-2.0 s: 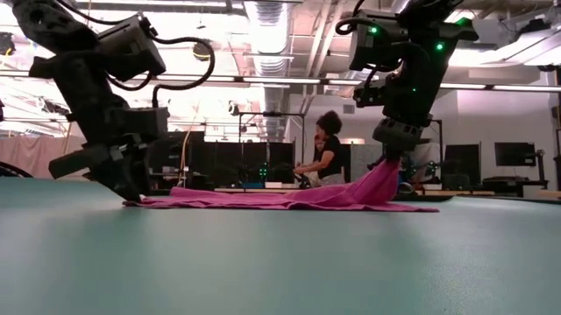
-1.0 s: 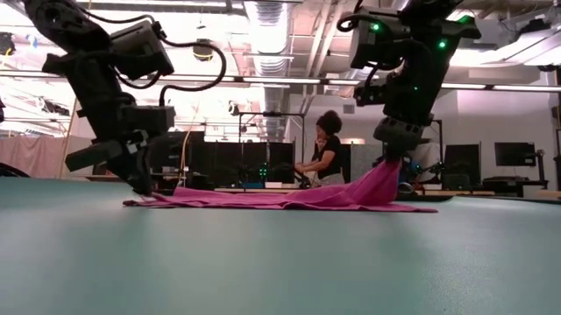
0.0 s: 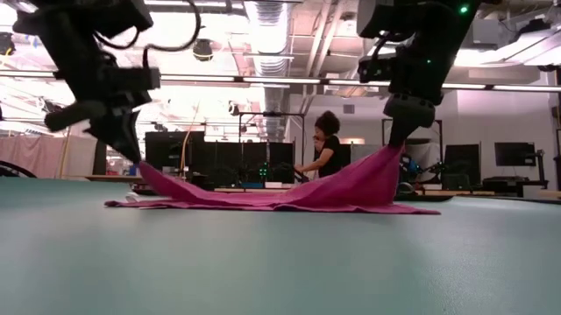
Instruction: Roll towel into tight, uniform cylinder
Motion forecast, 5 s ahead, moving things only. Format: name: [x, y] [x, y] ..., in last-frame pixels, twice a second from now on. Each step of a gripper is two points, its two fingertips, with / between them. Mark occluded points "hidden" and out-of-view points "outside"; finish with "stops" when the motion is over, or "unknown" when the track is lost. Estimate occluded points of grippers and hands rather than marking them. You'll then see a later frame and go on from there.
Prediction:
robot's left gripper: [139, 158]/[139, 158] [133, 149]/[133, 149] [131, 135]/[131, 135] [139, 167]/[136, 168] [148, 200]/[137, 210] [145, 185]/[136, 195] [150, 185]/[141, 195] [152, 193]/[149, 195] [157, 188]/[157, 188] [143, 161]/[143, 161] [129, 171]/[129, 171]
robot's right gripper: [391, 150]/[391, 150] [389, 144]/[389, 144] [391, 126]/[391, 126] [389, 130]/[389, 130] [390, 131]/[390, 130] [391, 132]/[391, 132] [391, 132]/[391, 132] [392, 132]/[392, 132] [391, 132]/[391, 132] [393, 129]/[393, 129] [396, 127]/[396, 127]

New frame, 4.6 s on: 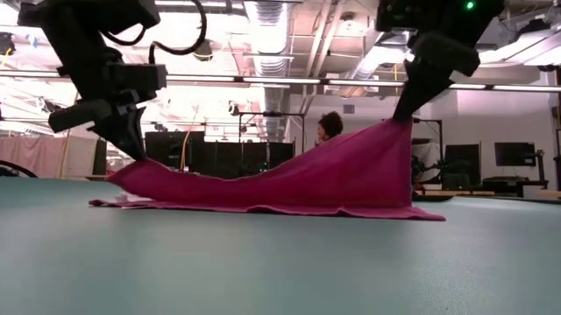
pink towel: [284, 186] [278, 195] [273, 204] [272, 206] [272, 206] [272, 206] [272, 206] [272, 206] [272, 206] [280, 186] [282, 204]
robot's left gripper: [143, 159]/[143, 159] [129, 172]/[129, 172] [129, 172]/[129, 172] [127, 173]/[127, 173] [123, 176]/[123, 176] [119, 177]/[119, 177] stops
robot's right gripper: [392, 125]/[392, 125] [395, 127]/[395, 127] [405, 131]/[403, 132] [380, 136]/[382, 136] [403, 137]/[395, 139] [400, 173]/[394, 169] [430, 233]/[411, 218] [431, 230]/[416, 216] [425, 223]/[423, 221] [420, 155]/[420, 155] [454, 214]/[454, 214]

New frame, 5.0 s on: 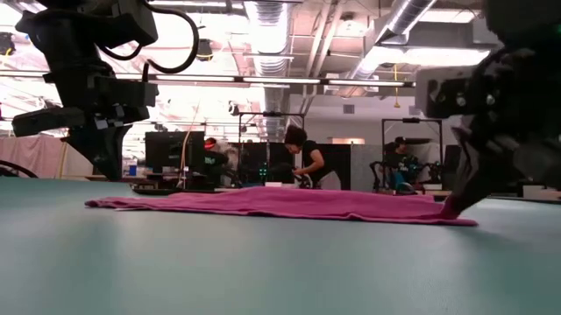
robot's left gripper: [118, 178]/[118, 178] [116, 176]/[116, 176] [107, 197]/[107, 197] [99, 204]/[99, 204] [99, 205]/[99, 205] [99, 204]/[99, 204] [155, 161]/[155, 161] [233, 181]/[233, 181] [250, 190]/[250, 190] [234, 232]/[234, 232] [215, 244]/[215, 244]
robot's right gripper: [454, 214]/[454, 214] [443, 195]/[443, 195] [441, 198]/[441, 198] [462, 215]/[462, 215] [463, 219]/[463, 219] [472, 230]/[472, 230] [468, 232]/[468, 232] [467, 233]/[467, 233] [466, 234]/[466, 233] [473, 236]/[472, 235] [516, 244]/[492, 222]

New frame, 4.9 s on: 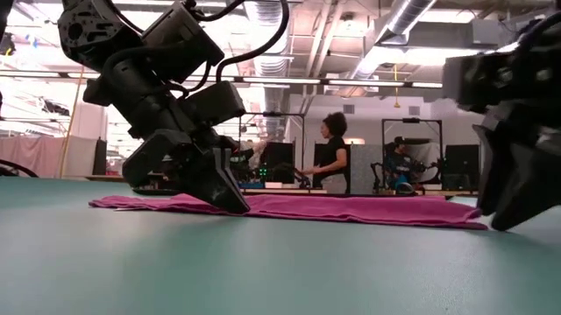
pink towel: [289, 208] [289, 208] [289, 208] [289, 208] [289, 208] [290, 208] [290, 209] [287, 210] [290, 212] [316, 215] [331, 217]
robot's left gripper: [215, 244]/[215, 244] [212, 247]/[212, 247] [213, 247]/[213, 247] [213, 247]/[213, 247] [213, 246]/[213, 246] [213, 246]/[213, 246] [213, 246]/[213, 246] [226, 214]/[226, 214] [231, 203]/[231, 203] [237, 211]/[237, 211] [228, 236]/[228, 236]
robot's right gripper: [503, 247]/[485, 228] [473, 170]/[473, 154] [435, 188]/[436, 181] [405, 195]/[405, 191] [407, 218]/[406, 213] [409, 205]/[409, 204] [409, 200]/[410, 197] [373, 156]/[376, 158] [379, 220]/[381, 219] [411, 224]/[412, 224] [355, 147]/[359, 150]

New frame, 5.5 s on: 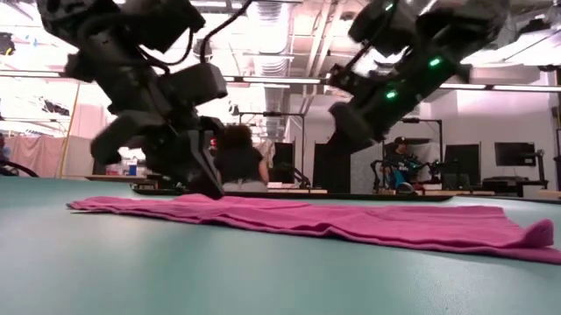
robot's left gripper: [219, 197]/[219, 197] [191, 199]/[191, 199] [168, 210]/[168, 210] [180, 209]/[180, 209] [187, 179]/[187, 179] [212, 150]/[212, 150] [190, 184]/[190, 184] [200, 200]/[200, 200] [229, 160]/[229, 160] [213, 95]/[213, 95] [179, 129]/[179, 129]
robot's right gripper: [314, 163]/[319, 162] [274, 190]/[278, 187] [279, 207]/[284, 204] [307, 214]/[314, 210] [311, 208]/[319, 204] [293, 153]/[301, 151] [307, 180]/[314, 178] [310, 181]/[318, 180] [324, 169]/[331, 165] [383, 190]/[388, 186] [404, 228]/[410, 227]

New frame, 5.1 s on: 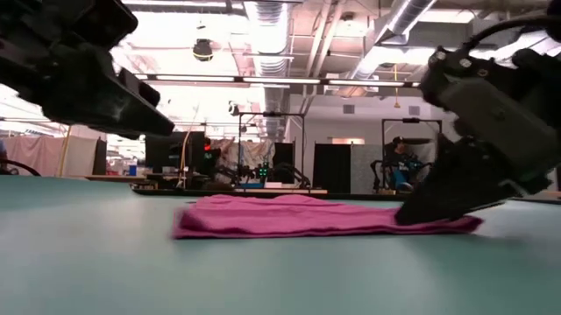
pink towel: [308, 217] [237, 219] [223, 220] stops
robot's left gripper: [170, 126]/[170, 126] [137, 145]/[137, 145] [64, 130]/[63, 130] [72, 98]/[32, 100] [29, 20]/outside [77, 78]/[46, 68] [96, 100]/[71, 96] [61, 195]/[60, 195] [40, 229]/[40, 229] [38, 245]/[38, 245] [38, 247]/[38, 247]
robot's right gripper: [391, 244]/[399, 244] [265, 178]/[279, 177] [351, 155]/[355, 147] [342, 188]/[333, 173] [344, 12]/[336, 22] [337, 62]/[331, 69] [301, 178]/[300, 174] [323, 221]/[319, 213] [315, 146]/[312, 146] [366, 148]/[334, 122] [400, 181]/[346, 138]

